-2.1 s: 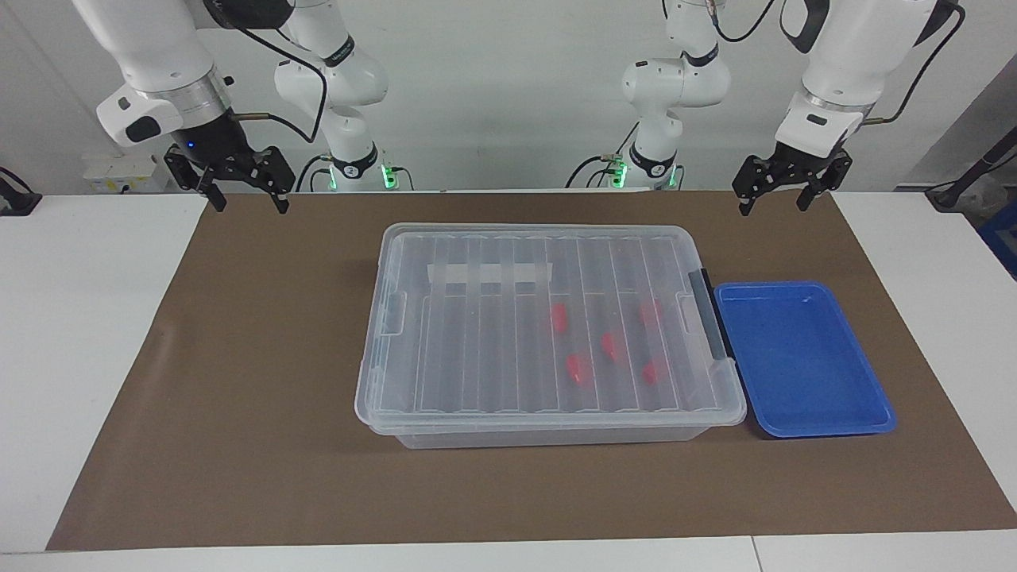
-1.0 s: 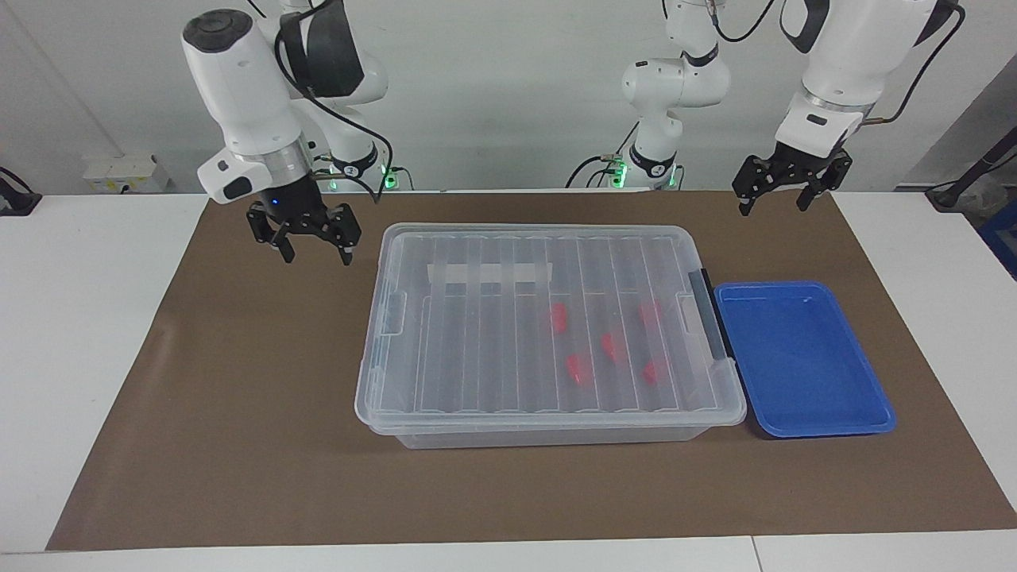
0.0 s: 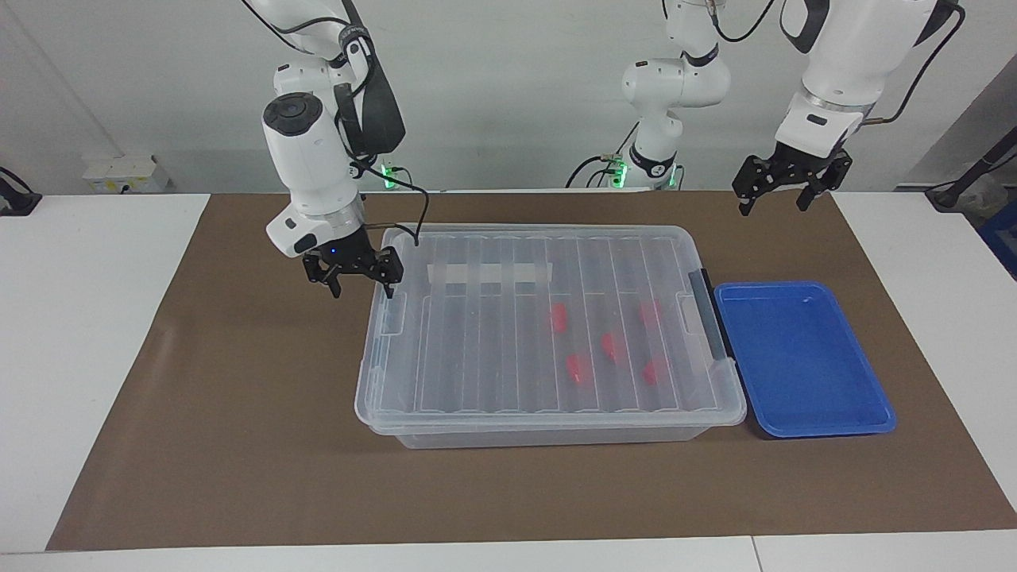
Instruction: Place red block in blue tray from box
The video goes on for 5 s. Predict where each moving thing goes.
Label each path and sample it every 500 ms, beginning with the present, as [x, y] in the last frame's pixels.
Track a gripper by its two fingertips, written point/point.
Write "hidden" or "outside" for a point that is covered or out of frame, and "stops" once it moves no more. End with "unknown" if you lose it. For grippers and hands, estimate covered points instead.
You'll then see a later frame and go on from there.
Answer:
clear plastic lid: [545, 326] [536, 326] [497, 326] [456, 326] [433, 325] [414, 324] stops
robot's left gripper: [748, 211]/[801, 206] [748, 211]/[801, 206] [748, 211]/[801, 206] [748, 211]/[801, 206] [747, 211]/[800, 207] [717, 229]/[760, 216] [627, 298]/[670, 284] [606, 335]/[647, 323] [591, 344]/[631, 334] [592, 348]/[630, 340] [605, 350]/[620, 346]
robot's right gripper: [340, 294]/[388, 296] [330, 296]/[379, 298] [282, 304]/[332, 302] [253, 308]/[305, 301] [228, 310]/[281, 299] [206, 311]/[259, 296] [203, 304]/[258, 291] [253, 267]/[307, 268] [254, 223]/[311, 231] [254, 221]/[310, 230] [243, 220]/[297, 230]

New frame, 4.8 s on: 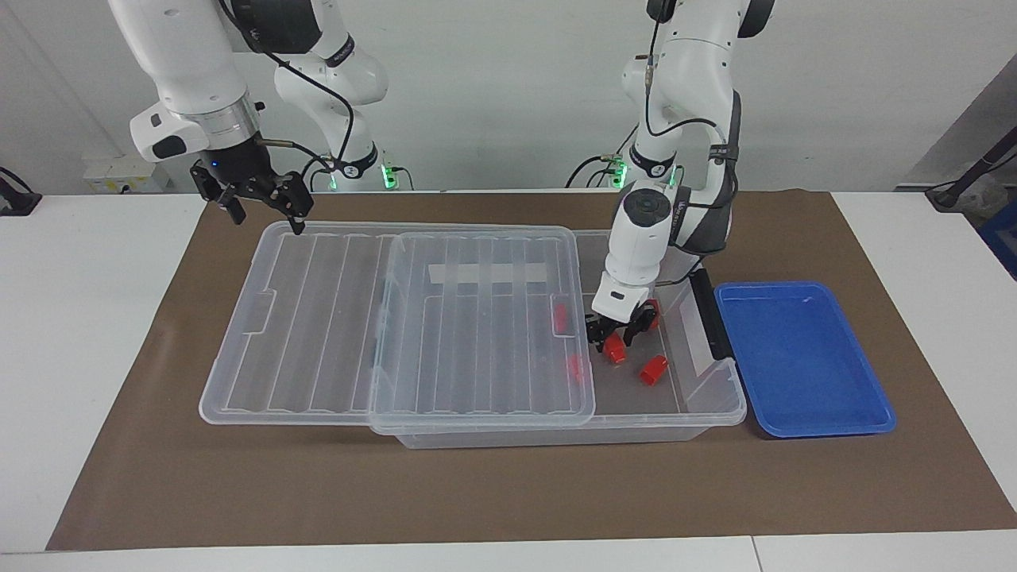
red block: [615, 346] [616, 346] [649, 303] [741, 282] [810, 281] [815, 311] [808, 334] [804, 347] stops
robot's left gripper: [600, 350]/[626, 344] [608, 348]/[623, 344] [639, 305]/[656, 301] [734, 266]/[753, 263] [804, 276]/[823, 275] [812, 309]/[830, 308] [796, 338]/[812, 338] [797, 346]/[812, 345] [793, 352]/[808, 351] [785, 350]/[821, 348] [811, 318]/[859, 317]

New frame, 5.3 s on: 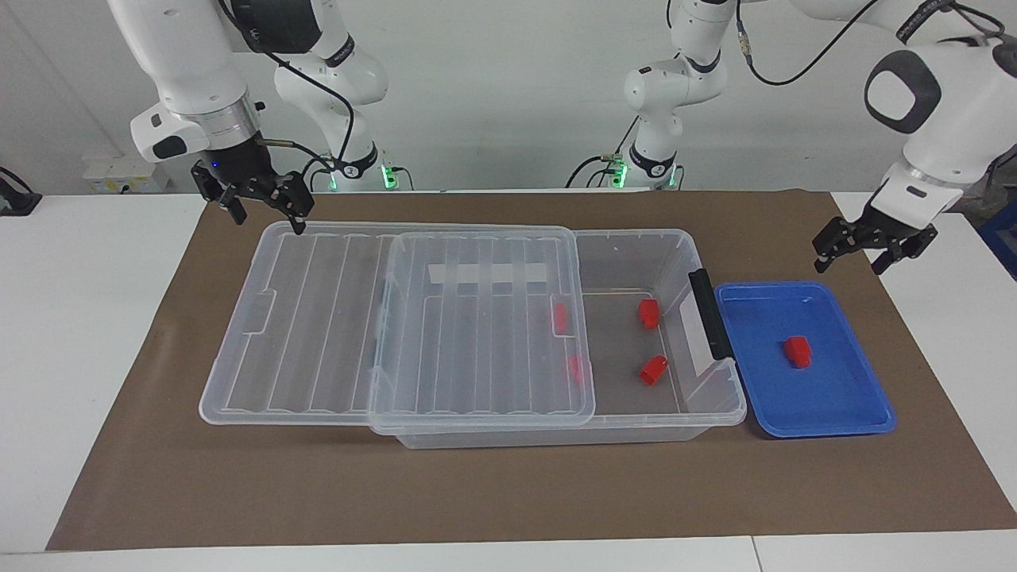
clear plastic lid: [407, 324] [407, 324] [407, 324] [407, 324] [407, 324] [407, 324] [407, 324] [407, 324] [407, 324] [421, 324] [469, 325]
robot's left gripper: [823, 271]/[876, 272] [792, 226]/[846, 224] [797, 228]/[850, 225] [795, 228]/[849, 225] [795, 225]/[849, 222] [789, 215]/[845, 213] [777, 205]/[832, 202] stops
robot's right gripper: [244, 220]/[298, 230] [244, 220]/[298, 230] [244, 220]/[298, 230] [244, 220]/[298, 230] [244, 220]/[298, 230] [244, 220]/[298, 230] [243, 220]/[297, 230] [204, 258]/[225, 265] [186, 310]/[186, 310] [222, 336]/[222, 336] [288, 336]/[288, 336]

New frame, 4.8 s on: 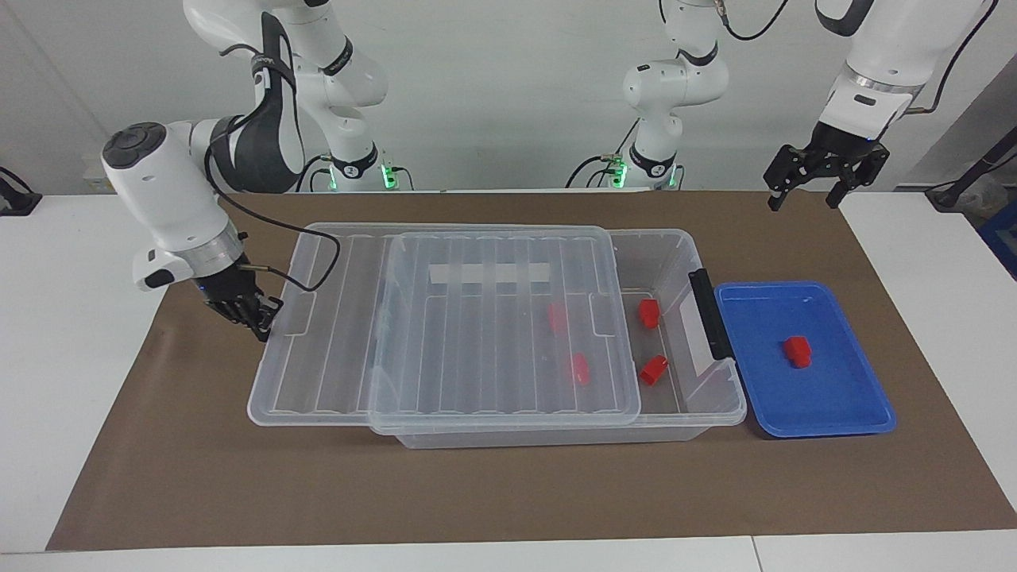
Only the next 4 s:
clear plastic lid: [448, 324] [513, 326] [535, 326] [542, 326] stops
robot's right gripper: [266, 337]/[266, 337] [332, 332]/[332, 332] [354, 328]/[355, 328] [365, 326]/[366, 326] [347, 318]/[347, 318] [272, 274]/[299, 278] [223, 218]/[279, 228] [220, 202]/[273, 212] [218, 198]/[274, 207]

